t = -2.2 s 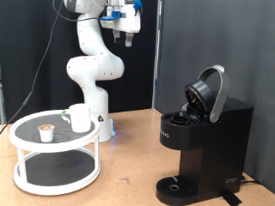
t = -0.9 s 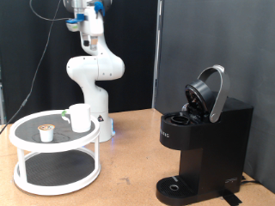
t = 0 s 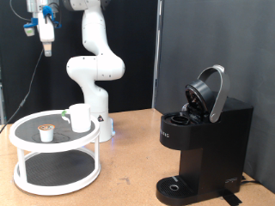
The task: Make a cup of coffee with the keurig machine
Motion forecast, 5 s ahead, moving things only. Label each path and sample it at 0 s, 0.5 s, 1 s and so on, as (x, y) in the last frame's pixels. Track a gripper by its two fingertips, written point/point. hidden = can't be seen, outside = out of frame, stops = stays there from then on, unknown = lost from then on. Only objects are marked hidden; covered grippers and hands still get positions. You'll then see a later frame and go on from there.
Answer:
white coffee pod with orange lid: (46, 133) (46, 133) (46, 133) (46, 133) (46, 133) (46, 133) (46, 133) (46, 133) (45, 126) (50, 114) (67, 103)
gripper: (46, 51)/(48, 55) (42, 57)/(44, 60) (43, 79)/(43, 84) (44, 97)/(45, 104) (44, 110)/(46, 117) (45, 120)/(46, 128) (46, 127)/(47, 135) (46, 129)/(47, 134) (46, 124)/(46, 128) (43, 109)/(43, 113) (68, 99)/(70, 102)

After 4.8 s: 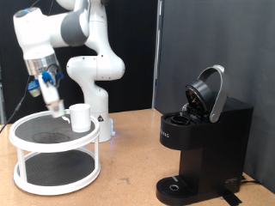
white coffee pod with orange lid: (56, 109) (82, 95) (104, 83) (128, 71) (150, 65) (167, 64) (165, 73) (171, 91) (177, 105) (177, 113) (179, 115)
gripper: (56, 106)/(56, 109) (80, 93)/(83, 96) (100, 83)/(103, 84) (124, 70)/(127, 70) (146, 63)/(150, 64) (163, 61)/(168, 61) (162, 70)/(167, 71) (167, 88)/(172, 90) (173, 101)/(178, 104) (173, 110)/(178, 113) (174, 112)/(179, 116)

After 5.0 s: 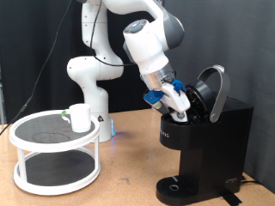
gripper: (174, 112)/(179, 116) (173, 111)/(183, 118) (174, 97)/(185, 102) (170, 95)/(182, 101) (167, 103)/(178, 111) (170, 105)/(180, 112) (167, 95)/(178, 100) (169, 77)/(176, 79) (162, 56)/(168, 55) (169, 47)/(175, 46) (193, 41)/(201, 39)

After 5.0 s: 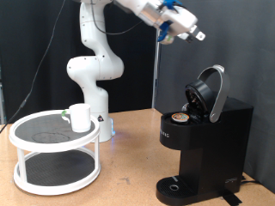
black Keurig lid with silver handle: (207, 93) (207, 93) (207, 93) (207, 93) (207, 93) (207, 93) (207, 93) (207, 93) (203, 94) (195, 99) (190, 107)
gripper: (193, 41)/(201, 39) (210, 42)/(221, 42) (214, 44)/(227, 46) (229, 49)/(243, 51) (228, 51)/(242, 53) (229, 57)/(235, 58) (228, 64)/(228, 64) (223, 67)/(223, 67) (210, 62)/(210, 62) (188, 70)/(188, 70) (170, 85)/(170, 85)

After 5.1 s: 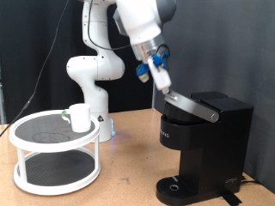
black Keurig lid with silver handle: (189, 108) (208, 93) (207, 93) (207, 93) (207, 93) (207, 93) (207, 93) (207, 93) (207, 93) (206, 93) (202, 94)
gripper: (166, 90)/(166, 90) (154, 111)/(154, 111) (164, 110)/(164, 110) (181, 78)/(181, 78) (201, 50)/(201, 50) (219, 40)/(219, 40) (238, 40)/(238, 40) (244, 50)/(244, 50) (234, 56)/(234, 56) (223, 70)/(223, 70) (217, 69)/(217, 69)

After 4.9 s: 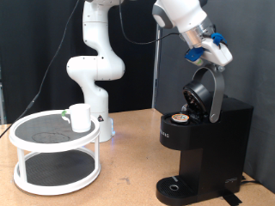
black Keurig lid with silver handle: (204, 94) (197, 97) (192, 103) (189, 109) (188, 114) stops
gripper: (220, 70)/(220, 70) (201, 74)/(201, 74) (185, 82)/(185, 82) (175, 93)/(175, 93) (166, 107)/(166, 107) (166, 108)/(166, 108) (170, 105)/(170, 105) (178, 90)/(178, 90) (169, 91)/(169, 91) (160, 88)/(160, 88) (146, 86)/(146, 86)

